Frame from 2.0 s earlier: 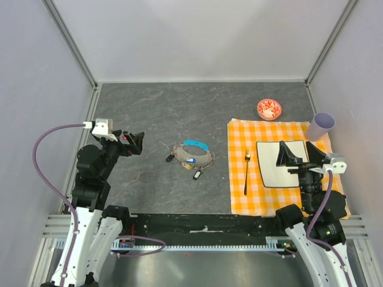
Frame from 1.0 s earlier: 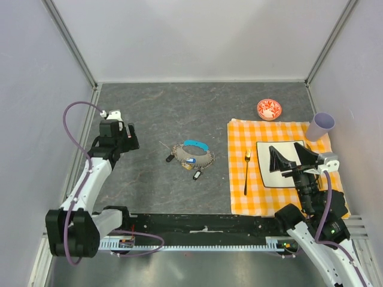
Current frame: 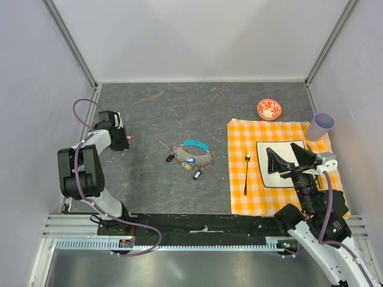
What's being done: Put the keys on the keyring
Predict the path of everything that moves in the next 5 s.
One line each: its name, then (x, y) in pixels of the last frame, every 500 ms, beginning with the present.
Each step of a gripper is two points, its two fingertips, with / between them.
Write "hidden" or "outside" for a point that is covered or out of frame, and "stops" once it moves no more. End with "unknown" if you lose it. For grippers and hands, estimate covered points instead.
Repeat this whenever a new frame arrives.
small silver key: (125, 150) (125, 150) (125, 150) (125, 150) (131, 150) (139, 149) (147, 149) (144, 150) (139, 149) stops
robot's left gripper: (124, 149)/(128, 148) (126, 147)/(128, 147) (126, 147)/(128, 147) (128, 147)/(128, 147) (129, 146)/(129, 146) (149, 133)/(149, 133) (145, 145)/(145, 145) (137, 146)/(137, 146) stops
robot's right gripper: (268, 147)/(290, 142) (267, 148)/(290, 142) (267, 148)/(289, 143) (267, 148)/(289, 143) (266, 148)/(288, 143) (256, 146)/(278, 139) (222, 158)/(238, 148) (208, 168)/(216, 152) (201, 168)/(207, 153) (184, 156)/(193, 142) (205, 152)/(211, 146)

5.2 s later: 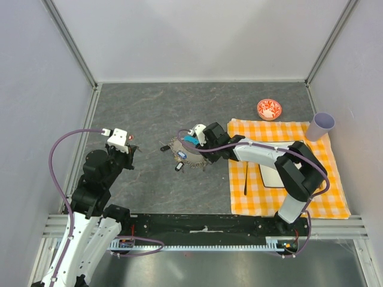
large keyring with blue handle: (189, 152) (188, 153) (187, 154) (187, 154) (187, 154) (192, 156) (203, 161) (207, 166) stops
small silver key: (138, 148) (137, 148) (133, 148) (128, 148) stops
robot's left gripper: (135, 146)/(135, 146) (135, 146)/(135, 146) (129, 145)/(129, 145) (126, 145)/(126, 145) stops
robot's right gripper: (206, 159)/(210, 155) (195, 170)/(198, 166) (195, 166)/(196, 158) (189, 172)/(188, 163) (183, 165)/(183, 165) (179, 157)/(179, 157) (194, 169)/(194, 168) (196, 169)/(198, 164) (193, 171)/(195, 166) stops

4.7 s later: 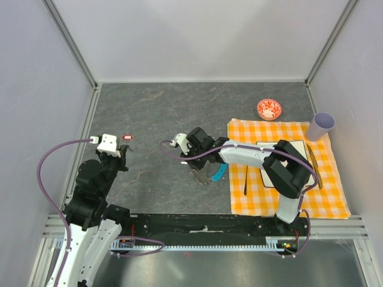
robot's right gripper: (191, 167)/(193, 164) (192, 170)/(193, 168) (193, 167)/(193, 167) (192, 163)/(192, 163) (192, 173)/(192, 171) (194, 178)/(196, 172) (194, 174)/(195, 168) (195, 176)/(195, 172) (194, 172)/(194, 171) stops

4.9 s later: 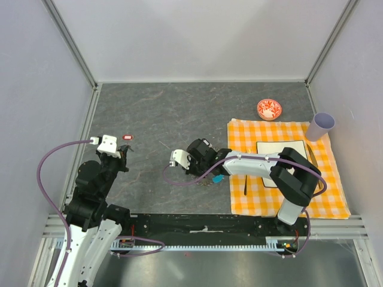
robot's right gripper: (194, 171)/(194, 171) (193, 167)/(194, 166) (193, 164)/(195, 160) (201, 154)/(205, 151) (202, 151)/(205, 149) (198, 156)/(200, 154) (199, 160)/(201, 158) stops

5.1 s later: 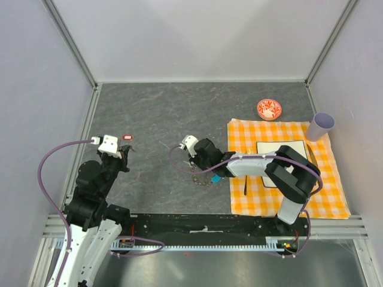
robot's right gripper: (199, 160)/(199, 160) (202, 159)/(202, 159) (203, 158)/(203, 158) (203, 157)/(203, 157) (203, 155)/(203, 155) (202, 152)/(202, 152) (201, 160)/(204, 156) (203, 157)/(204, 154) (202, 158)/(203, 155) (201, 157)/(203, 154) (199, 154)/(203, 150)

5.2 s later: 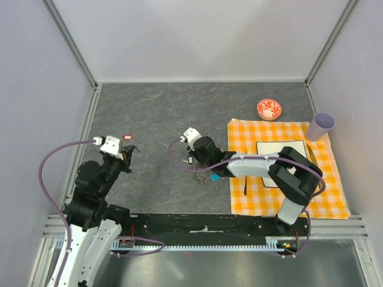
robot's right gripper: (198, 152)/(202, 148) (196, 155)/(199, 152) (198, 154)/(200, 153) (200, 155)/(202, 153) (200, 156)/(202, 154) (201, 157)/(201, 157) (194, 158)/(194, 158) (199, 156)/(200, 156) (202, 158)/(204, 157) stops

